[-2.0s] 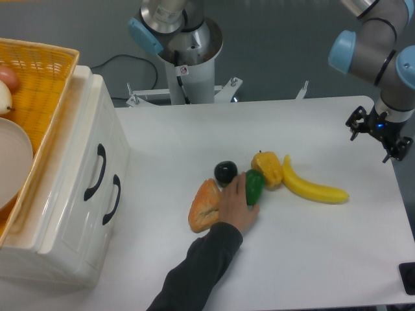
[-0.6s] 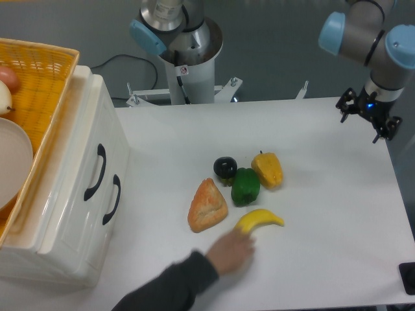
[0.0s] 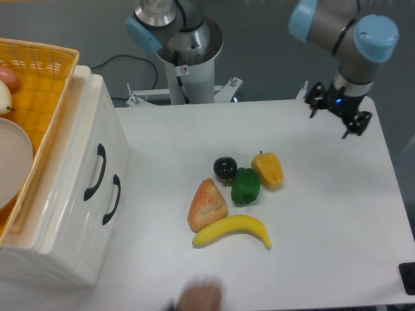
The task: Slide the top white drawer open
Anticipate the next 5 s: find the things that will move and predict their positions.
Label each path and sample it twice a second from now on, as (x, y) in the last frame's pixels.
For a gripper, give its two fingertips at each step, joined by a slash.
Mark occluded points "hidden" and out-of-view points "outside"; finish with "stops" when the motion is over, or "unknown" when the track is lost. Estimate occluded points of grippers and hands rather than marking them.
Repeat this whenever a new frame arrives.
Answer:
gripper: (347, 131)/(317, 113) (297, 141)/(266, 122) (250, 140)/(218, 122) (215, 145)/(181, 130) (184, 154)/(150, 137) (178, 162)/(142, 148) (155, 179)/(117, 168) (142, 176)/(105, 165) (137, 177)/(100, 165) (138, 178)/(103, 166) (140, 178)/(107, 167)

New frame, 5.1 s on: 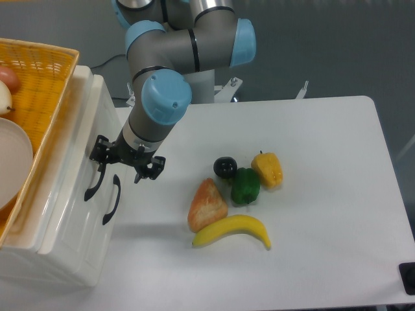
white drawer with black handle: (75, 168) (78, 169) (80, 169) (82, 170) (83, 170) (85, 170) (86, 170) (88, 171) (92, 172) (96, 172) (100, 173)
gripper: (140, 178)/(107, 168) (136, 181)/(107, 171) (132, 180)/(110, 173) (128, 179)/(113, 175) (126, 179)/(115, 175) (127, 178)/(117, 175) (128, 178)/(119, 175) (131, 179)/(122, 176) (142, 180)/(132, 177) (150, 181)/(140, 178) (161, 182)/(152, 179)

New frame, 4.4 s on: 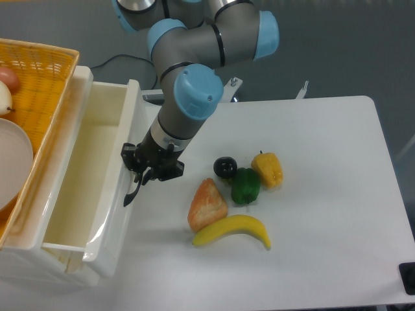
white drawer with black handle: (95, 172) (100, 173) (104, 173) (107, 174) (109, 174) (111, 174) stops
gripper: (149, 181)/(140, 178) (159, 182)/(150, 179) (169, 182)/(160, 180) (177, 183)/(168, 180) (182, 183)/(173, 180) (186, 182)/(177, 180) (191, 182)/(182, 180) (197, 183)/(181, 179) (204, 183)/(188, 179) (242, 180)/(211, 171) (284, 174)/(246, 162)

